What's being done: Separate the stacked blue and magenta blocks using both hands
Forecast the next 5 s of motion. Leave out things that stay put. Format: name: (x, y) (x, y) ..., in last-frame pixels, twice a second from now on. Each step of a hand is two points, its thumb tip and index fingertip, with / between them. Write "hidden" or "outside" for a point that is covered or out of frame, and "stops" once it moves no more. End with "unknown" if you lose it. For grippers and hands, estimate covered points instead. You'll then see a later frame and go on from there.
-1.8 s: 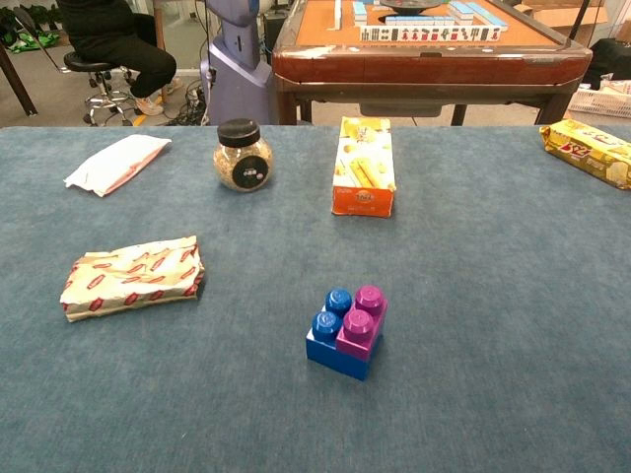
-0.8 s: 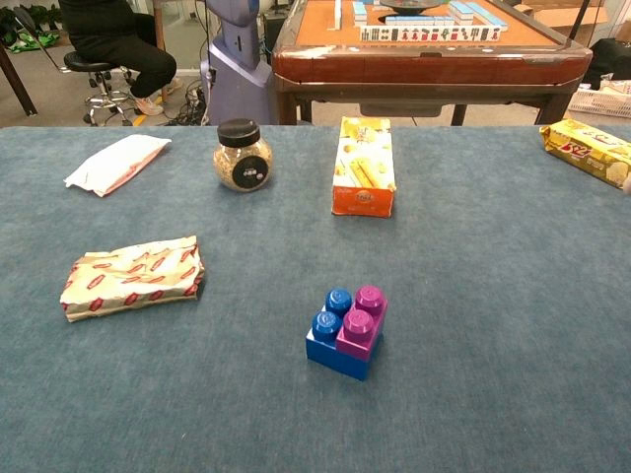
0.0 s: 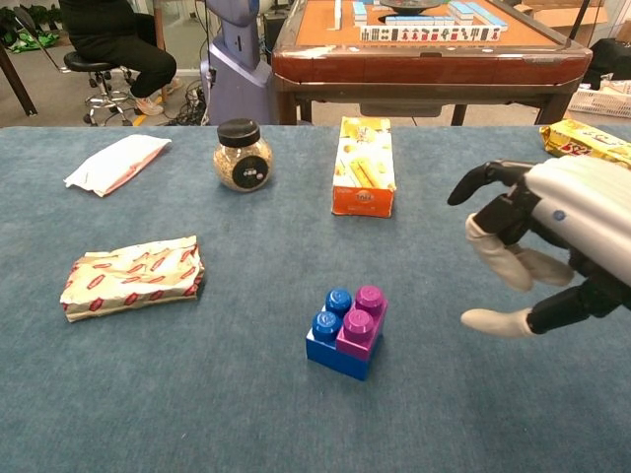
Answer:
blue four-stud block: (343, 337) (343, 337) (343, 337) (343, 337) (351, 326) (362, 316) stops
magenta two-stud block: (363, 321) (363, 321) (363, 321) (363, 321) (371, 307) (379, 292) stops
right robot hand: (463, 318)/(527, 288) (394, 343)/(438, 314) (359, 351)/(392, 324) (347, 358)/(375, 330) (367, 344)/(393, 315) (399, 325)/(411, 294) (446, 312)/(419, 261) (458, 304)/(401, 232) (440, 304)/(371, 218) (421, 313)/(358, 237) (408, 320)/(358, 262)

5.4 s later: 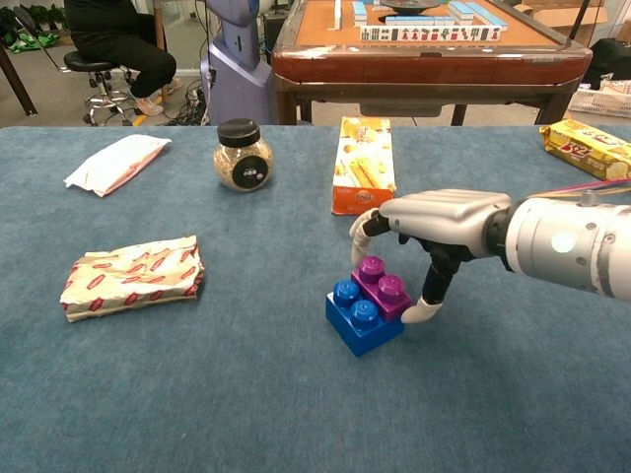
blue four-stud block: (365, 314) (362, 312) (373, 278) (369, 197) (360, 129) (344, 107) (334, 106) (310, 107) (290, 110) (276, 115) (270, 120)
magenta two-stud block: (382, 288) (378, 286) (392, 251) (395, 169) (391, 99) (375, 78) (365, 77) (342, 80) (320, 84) (307, 92) (301, 99)
left robot hand: outside outside (0, 350)/(11, 261) (60, 273)/(103, 182) (190, 199)/(216, 81) (252, 176)/(256, 72) (257, 172)/(254, 79) (271, 165)/(259, 79) (273, 165)/(259, 91) (273, 156)/(251, 91) (271, 154)/(246, 93)
right robot hand: (403, 317)/(357, 263) (395, 312)/(357, 265) (408, 281)/(372, 228) (409, 203)/(374, 144) (403, 137)/(369, 74) (383, 118)/(355, 51) (373, 117)/(346, 48) (349, 120)/(325, 50) (328, 123)/(306, 52) (312, 132)/(293, 61) (306, 138)/(287, 69)

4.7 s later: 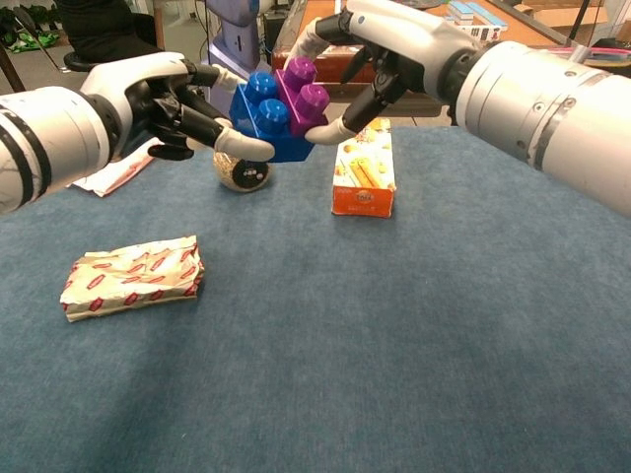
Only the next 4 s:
blue four-stud block: (271, 118) (269, 121) (270, 124) (261, 145) (250, 190) (246, 247) (275, 300) stops
magenta two-stud block: (303, 96) (300, 101) (301, 96) (306, 89) (332, 96) (388, 167) (435, 266) (463, 255) (479, 248)
left robot hand: (272, 153)/(249, 91) (270, 155)/(245, 95) (271, 160)/(244, 98) (268, 171)/(248, 114) (255, 202)/(247, 151) (254, 263)/(256, 205) (233, 274)/(252, 161) (106, 237)/(137, 134) (31, 215)/(67, 118)
right robot hand: (308, 136)/(288, 66) (305, 140)/(286, 71) (305, 136)/(289, 67) (310, 129)/(295, 60) (337, 137)/(319, 67) (396, 200)/(375, 140) (434, 234)/(393, 126) outside outside

